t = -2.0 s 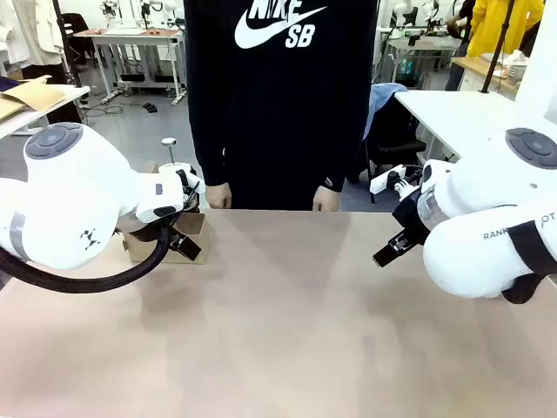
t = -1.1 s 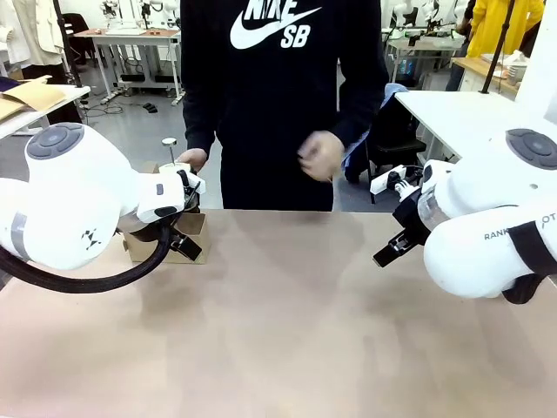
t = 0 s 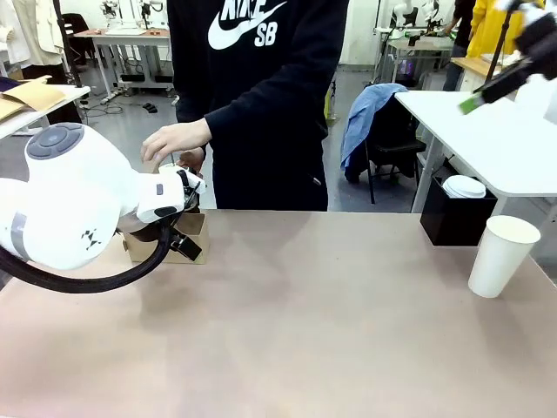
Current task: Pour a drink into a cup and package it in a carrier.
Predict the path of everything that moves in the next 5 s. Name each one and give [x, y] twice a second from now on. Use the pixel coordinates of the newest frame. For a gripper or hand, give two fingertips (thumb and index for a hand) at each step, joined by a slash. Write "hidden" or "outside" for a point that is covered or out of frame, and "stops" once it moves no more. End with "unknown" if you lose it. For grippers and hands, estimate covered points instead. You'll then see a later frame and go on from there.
white paper cup: [501, 256] [501, 256] [501, 256] [501, 256] [501, 256] [501, 256] [501, 256] [499, 255] [493, 257] [493, 257] [504, 227]
hand on the right: [157, 160]/[143, 159] [158, 159]/[143, 159] [159, 158]/[142, 160] [160, 158]/[143, 158] [162, 158]/[144, 152] [163, 159]/[145, 155] [164, 161]/[145, 156] [165, 165]/[145, 157] [165, 165]/[145, 158] [166, 166]/[146, 159] [172, 169]/[154, 163]
robot's right gripper: [481, 98]/[469, 108] [549, 150]/[552, 162] outside outside outside [534, 238]/[545, 260] [513, 244]/[521, 263] [493, 248]/[501, 267] [473, 251]/[481, 268] [473, 252]/[479, 267] [483, 220]/[487, 234]

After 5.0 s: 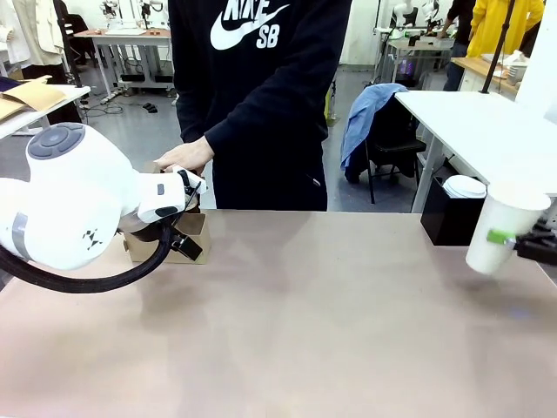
glass French press: [179, 197] [176, 162] [173, 127] [170, 91] [204, 101] [262, 114] [298, 129] [297, 133] [297, 135] [300, 133] [302, 132]
white paper cup: [504, 227] [448, 212] [393, 196] [338, 180] stops
hand on the left: [182, 166]/[188, 175] [173, 134]/[177, 145] [165, 101]/[165, 114] [157, 68]/[154, 84] [187, 72]/[187, 89] [247, 83]/[245, 98] [294, 92]/[290, 106] [302, 98]/[298, 111] [311, 99]/[305, 112] [318, 96]/[313, 109] [322, 93]/[316, 107]
hand on the right: [172, 169]/[154, 163] [170, 129]/[152, 122] [168, 88]/[149, 82] [165, 48]/[147, 41] [202, 59]/[186, 50] [266, 70]/[253, 66] [312, 89]/[300, 84] [318, 100]/[308, 95] [321, 104]/[310, 97] [328, 105]/[317, 101] [330, 106]/[320, 102]
robot's right gripper: [483, 220]/[487, 234] [420, 163]/[412, 172] [349, 161]/[336, 169] [331, 176]/[319, 183] stops

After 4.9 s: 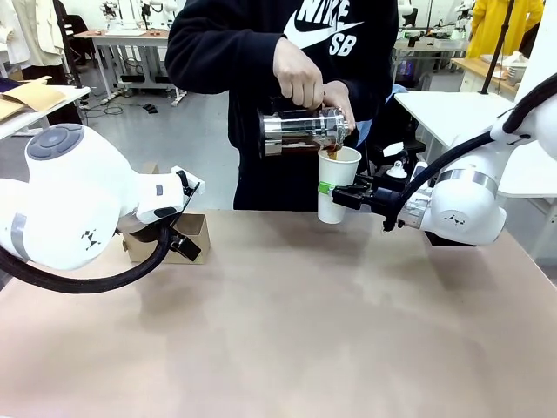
glass French press: [303, 132] [300, 136] [281, 145] [219, 171] [165, 194] stops
white plastic lid: hidden hidden hidden hidden hidden hidden hidden hidden hidden [348, 138] [341, 155]
hand on the left: [323, 92]/[318, 106] [317, 97]/[311, 111] [276, 108]/[271, 126] [215, 137]/[213, 154] [179, 170]/[180, 182] [204, 188]/[200, 198] [228, 207]/[221, 213] [277, 195]/[274, 203] [315, 184]/[317, 200] [318, 173]/[324, 216] [320, 169]/[325, 214]
hand on the right: [331, 105]/[321, 102] [327, 106]/[317, 102] [288, 104]/[273, 97] [222, 130]/[204, 127] [212, 158]/[199, 159] [315, 159]/[317, 162] [418, 160]/[435, 164] [447, 163]/[459, 172] [435, 139]/[447, 152] [338, 130]/[344, 143] [324, 145]/[335, 164]

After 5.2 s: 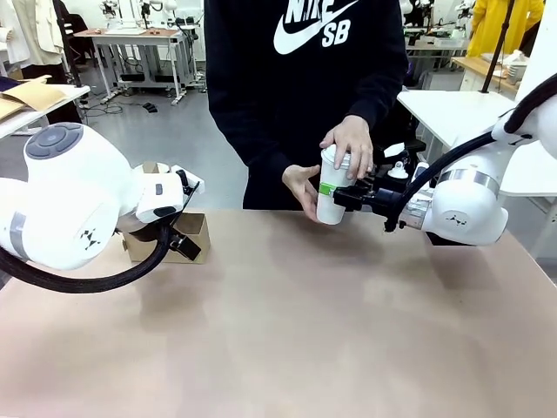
glass French press: [162, 197] [162, 197] [162, 196] [162, 196] [162, 195] [187, 186] [249, 166] [345, 154] [390, 132] [421, 106] hidden
white paper cup: [337, 185] [337, 186] [338, 185] [338, 182] [338, 179] [347, 148] [372, 73] [380, 60] stops
white plastic lid: [342, 156] [341, 156] [341, 155] [342, 151] [342, 148] [353, 110] [382, 20] [392, 2] stops
hand on the left: [320, 168]/[325, 212] [319, 174]/[325, 214] [297, 175]/[304, 209] [245, 169]/[252, 193] [193, 163]/[199, 177] [184, 151]/[188, 162] [241, 131]/[239, 147] [330, 129]/[328, 143] [377, 114]/[375, 126] [410, 95]/[409, 105] outside
hand on the right: [321, 145]/[337, 167] [326, 138]/[341, 158] [332, 140]/[346, 158] [343, 158]/[353, 172] [354, 175]/[359, 187] [359, 184]/[360, 193] [355, 182]/[354, 187] [340, 165]/[342, 170] outside outside outside
robot's left gripper: [199, 260]/[171, 240] [199, 260]/[171, 240] [199, 260]/[171, 240] [199, 260]/[171, 240] [199, 260]/[171, 240] [199, 260]/[171, 240] [199, 260]/[171, 240] [199, 260]/[171, 240] [199, 260]/[171, 240] [199, 254]/[170, 235] [167, 188]/[131, 172]
robot's right gripper: [331, 180]/[319, 187] [331, 180]/[320, 187] [330, 180]/[319, 187] [330, 180]/[319, 187] [330, 180]/[319, 187] [334, 147]/[323, 155] [359, 61]/[347, 65] [371, 52]/[357, 56] stops

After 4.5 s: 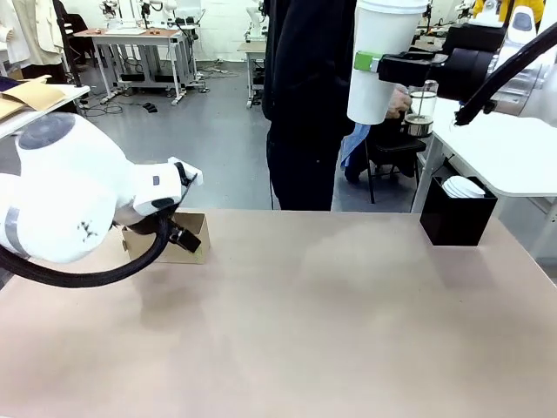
glass French press: [421, 106] hidden hidden hidden [494, 98] [494, 102] stops
cardboard cup carrier: [166, 229] [166, 229] [166, 229] [166, 229] [166, 229] [166, 229] [165, 230] [167, 227] [173, 210] [210, 239] [237, 262]
white lidded cup: hidden hidden [139, 217] [139, 217] [139, 217] [139, 217] [139, 217] [140, 213] [142, 196] [178, 224] [206, 247]
hand on the left: [410, 95]/[409, 105] outside outside outside outside outside outside outside [378, 161]/[385, 167] [383, 159]/[390, 165] [380, 158]/[383, 163]
robot's left gripper: [199, 254]/[170, 235] [167, 188]/[131, 172] [160, 148]/[119, 138] [183, 178]/[143, 171] [175, 185]/[150, 181] [170, 184]/[153, 182] [160, 184]/[159, 184] [161, 183]/[161, 183] [160, 153]/[158, 153] [205, 177]/[204, 177] [252, 219]/[251, 219]

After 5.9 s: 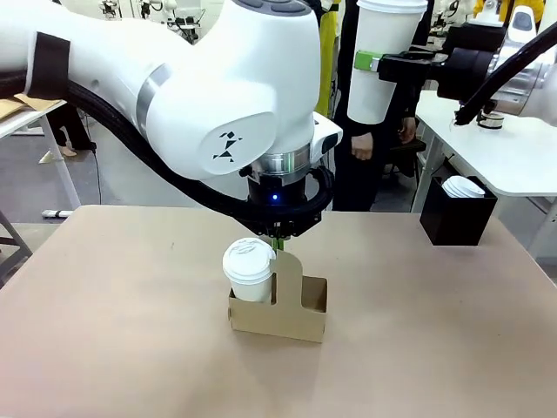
white paper cup: [380, 61] [380, 61] [379, 69] [373, 110] [366, 152] [358, 181] [356, 188] [335, 223] [329, 237] [322, 252] [318, 260]
white plastic lid: [393, 2] [393, 2] [391, 11] [382, 58] [374, 106] [364, 140] [362, 146] [340, 184] [332, 200] [324, 217] [319, 226]
hand on the left: [370, 156]/[363, 159] outside outside outside [254, 153]/[250, 157] [253, 165]/[248, 169] [250, 186]/[245, 190] [240, 207]/[233, 213] [245, 208]/[238, 214] [250, 208]/[243, 214] [253, 208]/[246, 214]
hand on the right: [400, 134]/[404, 143] [396, 142]/[398, 149] [388, 151]/[388, 156] [363, 159]/[363, 163] [338, 167]/[337, 171] [328, 178]/[331, 183] outside outside outside outside [354, 207]/[359, 213]
robot's left gripper: [285, 249]/[284, 249] [285, 248]/[284, 248] [308, 244]/[261, 239] [301, 203]/[261, 199] [232, 167]/[191, 153] [173, 195]/[144, 173] [177, 191]/[148, 170] [125, 190]/[110, 166] [97, 200]/[93, 171] stops
robot's right gripper: [370, 53]/[356, 56] [370, 53]/[356, 56] [370, 53]/[356, 56] [372, 74]/[364, 78] [354, 129]/[358, 141] [336, 171]/[344, 188] [335, 175]/[344, 192] [309, 215]/[326, 236] [302, 225]/[320, 249] [290, 240]/[309, 262] [293, 257]/[311, 278]

